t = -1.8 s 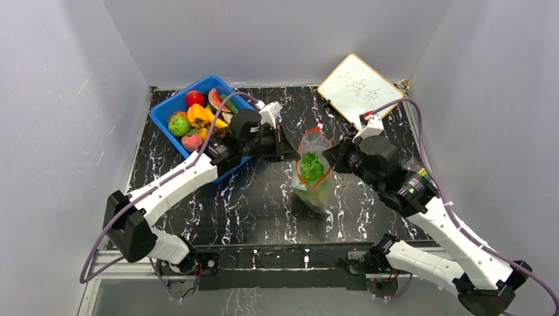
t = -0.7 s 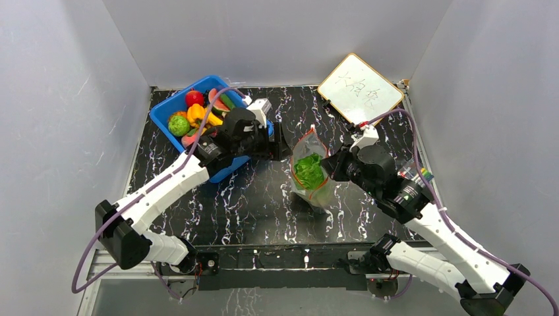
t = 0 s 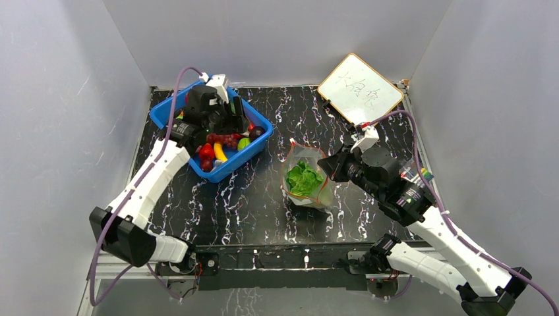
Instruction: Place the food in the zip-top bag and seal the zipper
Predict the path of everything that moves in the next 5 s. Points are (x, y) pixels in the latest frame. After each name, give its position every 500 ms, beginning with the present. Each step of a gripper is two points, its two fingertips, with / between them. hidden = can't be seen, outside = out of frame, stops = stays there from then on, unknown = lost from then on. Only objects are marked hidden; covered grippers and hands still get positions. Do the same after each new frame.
clear zip-top bag with orange zipper: (307, 175) (307, 175) (307, 175) (307, 175) (307, 174) (306, 171) (304, 167) (303, 165) (302, 167) (301, 169) (305, 174)
dark purple plum: (257, 133) (257, 133) (257, 133) (256, 133) (255, 130) (262, 134) (274, 144) (282, 152) (283, 161) (283, 169) (286, 175)
robot's left gripper: (233, 124)/(249, 123) (244, 127)/(257, 126) (249, 132)/(261, 131) (252, 135)/(262, 134) (250, 131)/(259, 130) (247, 119)/(257, 118) (267, 137)/(272, 138) (279, 149)/(285, 150) (276, 147)/(287, 150) (255, 131)/(273, 134) (206, 112)/(231, 111)
robot's right gripper: (320, 161)/(320, 161) (317, 160)/(317, 160) (318, 159)/(318, 159) (318, 159)/(318, 159) (320, 156)/(320, 156) (325, 150)/(325, 150) (319, 142)/(319, 142) (313, 143)/(313, 143) (314, 145)/(314, 145) (317, 149)/(317, 149) (315, 154)/(315, 154)

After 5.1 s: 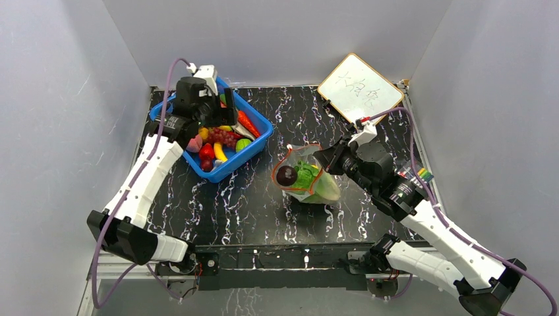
clear zip-top bag with orange zipper: (306, 175) (303, 178) (304, 179) (304, 179) (305, 180) (306, 180) (306, 175) (304, 169) (295, 166) (289, 166) (290, 164)
green leafy lettuce: (312, 181) (310, 182) (311, 183) (311, 184) (312, 186) (313, 185) (313, 180) (311, 174) (302, 171) stops
dark purple plum: (286, 175) (284, 181) (284, 182) (285, 184) (286, 186) (288, 184) (287, 177) (284, 171) (274, 168) (267, 167) (268, 162)
bumpy green custard apple: hidden (179, 125) (179, 125) (179, 125) (180, 126) (185, 127) (204, 128) (226, 130) (259, 145) (286, 158) (289, 163)
robot's left gripper: (214, 114)/(237, 114) (180, 115)/(206, 110) (171, 117)/(195, 110) (168, 123)/(190, 116) (172, 125)/(187, 121) (171, 122)/(186, 118) (188, 114)/(201, 110) (229, 131)/(238, 129) (257, 145)/(264, 144) (278, 154)/(286, 154) (278, 154)/(291, 153)
robot's right gripper: (316, 153)/(316, 153) (313, 156)/(313, 156) (312, 158)/(312, 158) (315, 159)/(315, 159) (317, 159)/(317, 159) (321, 158)/(321, 158) (321, 154)/(321, 154) (312, 144)/(312, 144) (305, 139)/(305, 139) (300, 140)/(300, 140) (299, 140)/(299, 140)

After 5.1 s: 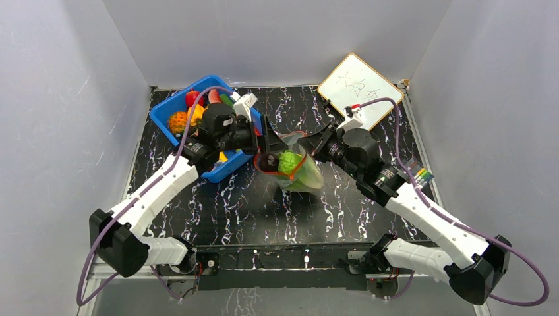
clear zip-top bag with orange zipper: (290, 164) (297, 165) (297, 166) (298, 167) (297, 169) (300, 170) (299, 171) (299, 172) (295, 172) (291, 172) (288, 174)
dark purple plum: (268, 161) (275, 168) (275, 171) (277, 173) (277, 175) (279, 176) (279, 176) (278, 178) (275, 179) (270, 180) (268, 184)
bumpy green custard apple: (290, 163) (297, 166) (297, 168) (299, 170) (299, 172) (300, 173) (300, 173) (299, 174) (295, 175) (291, 175) (289, 178)
pink peach: hidden hidden (193, 142) (193, 142) (193, 142) (196, 143) (197, 141) (204, 135) (228, 132) (261, 152) (280, 164)
robot's left gripper: (272, 146)/(288, 147) (239, 138)/(261, 141) (192, 126)/(216, 124) (181, 128)/(205, 125) (182, 135)/(203, 132) (187, 138)/(202, 137) (188, 133)/(204, 131) (199, 128)/(214, 125) (232, 126)/(241, 125) (266, 148)/(272, 150) (282, 158)/(289, 161)
robot's right gripper: (300, 140)/(300, 140) (305, 142)/(305, 142) (308, 143)/(308, 143) (309, 145)/(309, 145) (309, 146)/(309, 146) (309, 147)/(309, 147) (309, 147)/(309, 147) (307, 147)/(307, 147) (302, 148)/(302, 148) (297, 147)/(297, 147) (292, 150)/(292, 150)

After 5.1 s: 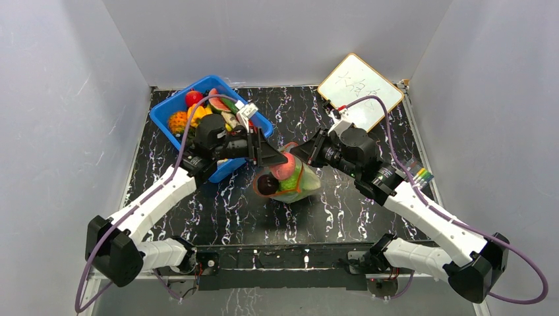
clear zip-top bag with orange zipper: (288, 175) (295, 172) (291, 173) (288, 167) (291, 167) (287, 168) (286, 168) (286, 168) (290, 168) (294, 169) (295, 161)
green leafy lettuce: (297, 179) (308, 178) (301, 181) (297, 174) (303, 174) (297, 176) (297, 175) (297, 176) (301, 175) (304, 175) (299, 162)
dark purple plum: (267, 184) (273, 178) (268, 176) (267, 174) (266, 171) (262, 170) (266, 176) (266, 178) (270, 180) (275, 180) (284, 170)
bumpy green custard apple: (289, 179) (292, 178) (288, 179) (287, 176) (287, 175) (281, 177) (285, 178) (286, 179) (290, 179) (295, 180) (301, 177)
pink peach: (282, 166) (282, 166) (281, 164) (286, 162) (283, 162) (280, 159) (282, 160) (281, 160) (282, 160) (289, 160) (301, 156)
robot's left gripper: (281, 156)/(287, 159) (279, 157)/(290, 160) (280, 158)/(292, 161) (287, 158)/(295, 160) (279, 157)/(292, 158) (272, 155)/(289, 158) (258, 150)/(274, 154) (252, 163)/(261, 166) (257, 164)/(266, 168) (277, 163)/(277, 163) (278, 143)/(278, 143)
robot's right gripper: (292, 150)/(292, 150) (290, 151)/(290, 151) (292, 146)/(292, 146) (292, 142)/(292, 142) (288, 144)/(288, 144) (289, 143)/(289, 143) (290, 142)/(290, 142) (292, 142)/(292, 142) (291, 142)/(291, 142) (299, 150)/(299, 150) (313, 150)/(313, 150)

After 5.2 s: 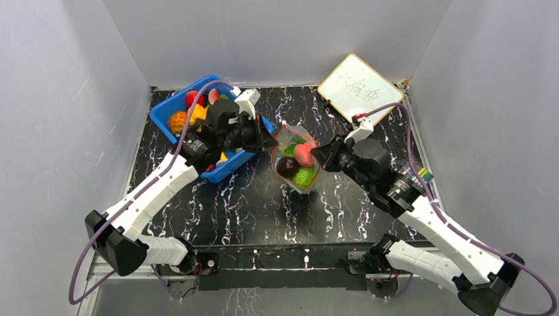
clear zip-top bag with orange zipper: (295, 159) (289, 166) (296, 164) (296, 171) (297, 177) (303, 178) stops
green leafy lettuce: (297, 158) (290, 171) (300, 165) (303, 171) (305, 178) (312, 182) stops
dark purple plum: (287, 167) (286, 169) (286, 175) (286, 184) (286, 193) (290, 194) (289, 197) (291, 198) (290, 198) (290, 198) (290, 193)
bumpy green custard apple: (303, 176) (298, 181) (304, 181) (305, 185) (306, 188) stops
pink peach: (305, 155) (297, 158) (301, 159) (297, 164) (294, 169) (296, 171) (293, 173) (293, 174) (293, 174) (293, 173) (296, 169)
robot's left gripper: (278, 142)/(278, 142) (285, 144)/(285, 144) (286, 145)/(286, 145) (270, 139)/(282, 140) (221, 122)/(245, 121) (192, 120)/(213, 116) (179, 113)/(201, 107) (185, 116)/(204, 110) (192, 118)/(203, 114) (192, 121)/(204, 116) (199, 117)/(210, 113)

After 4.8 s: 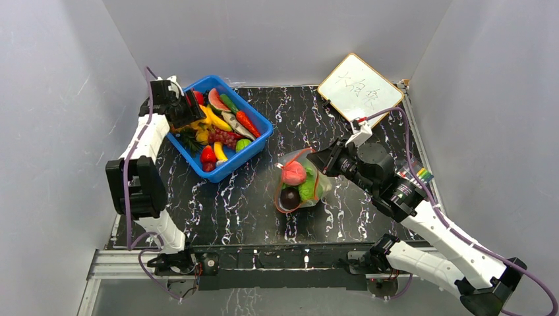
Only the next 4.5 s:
clear zip-top bag with orange zipper: (301, 180) (305, 173) (298, 172) (290, 172) (284, 171) (283, 172) (283, 180) (289, 175) stops
green leafy lettuce: (309, 182) (313, 177) (307, 175) (300, 172) (294, 171) (296, 176) (293, 192) (297, 175) (297, 177) (303, 175)
dark purple plum: (290, 198) (291, 186) (285, 186) (278, 186) (272, 186) (268, 184) (263, 183) (282, 194) (273, 194) (277, 193)
bumpy green custard apple: (308, 189) (311, 182) (304, 181) (297, 180) (291, 179) (288, 181) (283, 191) (299, 183) (293, 187) (299, 183)
pink peach: (293, 174) (299, 164) (293, 163) (287, 162) (281, 161) (281, 163) (275, 172) (278, 168) (277, 169) (282, 167)
yellow bell pepper: (200, 117) (210, 112) (236, 132) (262, 154) (284, 172) (282, 173) (279, 173) (290, 182) (281, 185) (284, 183)
robot's left gripper: (192, 120)/(204, 116) (203, 118)/(214, 115) (232, 127)/(241, 126) (257, 150)/(263, 150) (276, 167)/(282, 168) (276, 170)/(286, 170) (273, 168)/(286, 167) (255, 162)/(273, 164) (254, 175)/(266, 178) (263, 181)/(269, 182)
robot's right gripper: (309, 155)/(309, 155) (314, 148)/(314, 148) (309, 145)/(309, 145) (299, 142)/(299, 142) (288, 145)/(288, 145) (280, 155)/(280, 155) (284, 155)/(284, 155) (290, 151)/(290, 151) stops

